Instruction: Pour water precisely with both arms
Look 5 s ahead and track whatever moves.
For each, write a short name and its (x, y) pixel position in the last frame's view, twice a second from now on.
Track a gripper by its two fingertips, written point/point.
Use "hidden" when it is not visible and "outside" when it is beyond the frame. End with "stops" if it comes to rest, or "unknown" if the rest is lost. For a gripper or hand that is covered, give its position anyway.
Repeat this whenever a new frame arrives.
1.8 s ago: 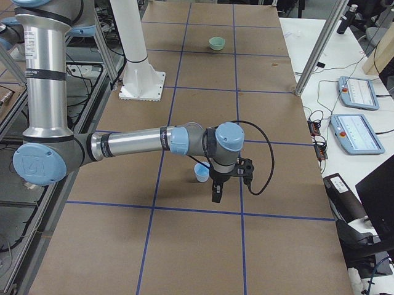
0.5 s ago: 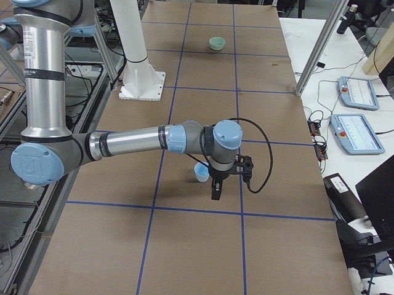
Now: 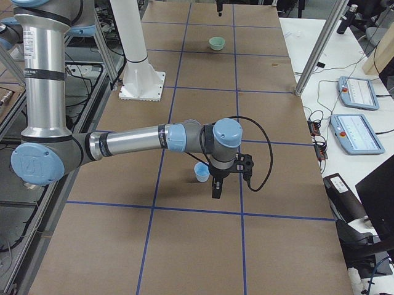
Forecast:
green bowl: (217, 44) (217, 44) (217, 44) (217, 44) (217, 44) (219, 44) (222, 45) (223, 59) (223, 78) (221, 84) (220, 87)
robot's left gripper: (220, 12)/(221, 16) (218, 28)/(219, 33) (216, 34)/(218, 39) (216, 37)/(217, 41) (215, 40)/(216, 42) (214, 41)/(214, 41) (217, 41)/(217, 41) (223, 55)/(223, 55) (220, 76)/(220, 76) (218, 82)/(219, 83) (219, 76)/(222, 80)
robot's right gripper: (216, 175)/(215, 196) (217, 175)/(215, 195) (217, 175)/(215, 195) (216, 175)/(215, 196) (216, 175)/(214, 196) (216, 175)/(215, 196) (216, 173)/(215, 193) (219, 169)/(219, 190) (224, 166)/(223, 186) (225, 164)/(223, 184) (223, 161)/(222, 181)

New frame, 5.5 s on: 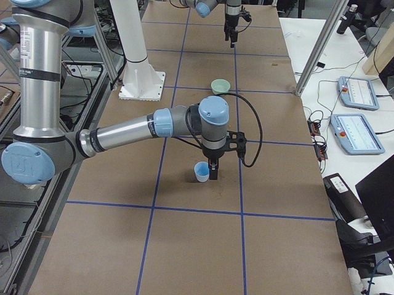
robot's left gripper: (228, 42)/(233, 49) (229, 32)/(233, 38) stops
robot's right gripper: (213, 157)/(213, 177) (195, 159)/(193, 179) (184, 165)/(178, 185) (192, 160)/(184, 177) (194, 158)/(186, 173) (194, 157)/(187, 171) (194, 154)/(187, 167) (197, 161)/(190, 174) (200, 166)/(194, 179) (201, 167)/(195, 180) (201, 169)/(196, 181)

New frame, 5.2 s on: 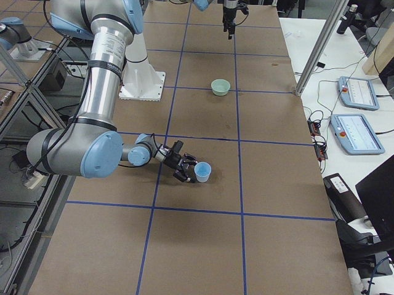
light blue cup: (202, 171) (202, 171) (202, 171) (202, 171) (202, 172) (204, 172) (206, 173) (217, 162) (227, 144) (235, 113) (235, 93)
robot's right gripper: (201, 169)/(196, 181) (202, 168)/(196, 180) (204, 168)/(198, 181) (206, 168)/(200, 181) (208, 169)/(202, 181) (210, 171)/(204, 183) (213, 172)/(208, 182) (221, 164)/(218, 174) (232, 143)/(234, 152) (242, 107)/(247, 115) (235, 92)/(241, 99)

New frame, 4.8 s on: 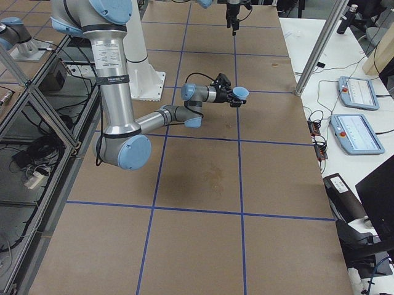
light blue cup: (239, 96) (229, 89) (221, 85) (217, 83) (215, 82) (215, 83) (214, 83) stops
robot's left gripper: (230, 29)/(235, 36) (233, 26)/(237, 33) (235, 19)/(237, 26) stops
robot's right gripper: (240, 94)/(246, 102) (228, 87)/(236, 94) (216, 83)/(224, 89) (213, 82)/(221, 88) (212, 83)/(219, 87) (211, 84)/(219, 89) (212, 82)/(221, 86) (213, 84)/(221, 88) stops

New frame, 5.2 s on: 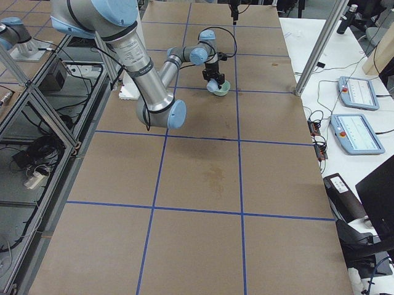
light blue cup: (213, 86) (212, 85) (214, 82) (216, 79) (223, 80) (230, 95) (230, 126) (226, 146) (223, 163) (221, 173) (218, 177)
robot's right gripper: (211, 87)/(219, 89) (210, 87)/(219, 89) (210, 85)/(219, 87) (214, 80)/(222, 83) (222, 75)/(228, 80) (231, 93)/(234, 100) (234, 130)/(232, 139) (235, 153)/(228, 162) (230, 165)/(223, 174) (228, 176)/(221, 185) (225, 184)/(216, 193)

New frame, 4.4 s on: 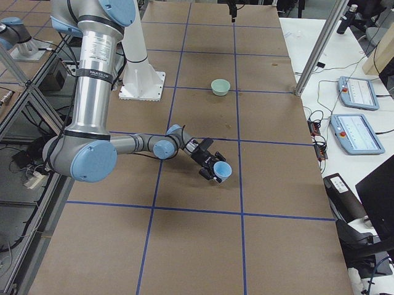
light blue cup: (222, 171) (218, 176) (215, 180) (213, 183) (211, 185) (210, 186) stops
robot's right gripper: (229, 172)/(222, 182) (225, 183)/(217, 193) (223, 183)/(215, 193) (220, 184)/(212, 194) (219, 184)/(211, 194) (219, 182)/(210, 195) (218, 182)/(208, 195) (215, 183)/(205, 196) (215, 180)/(205, 194) (216, 171)/(206, 184) (225, 159)/(217, 170)

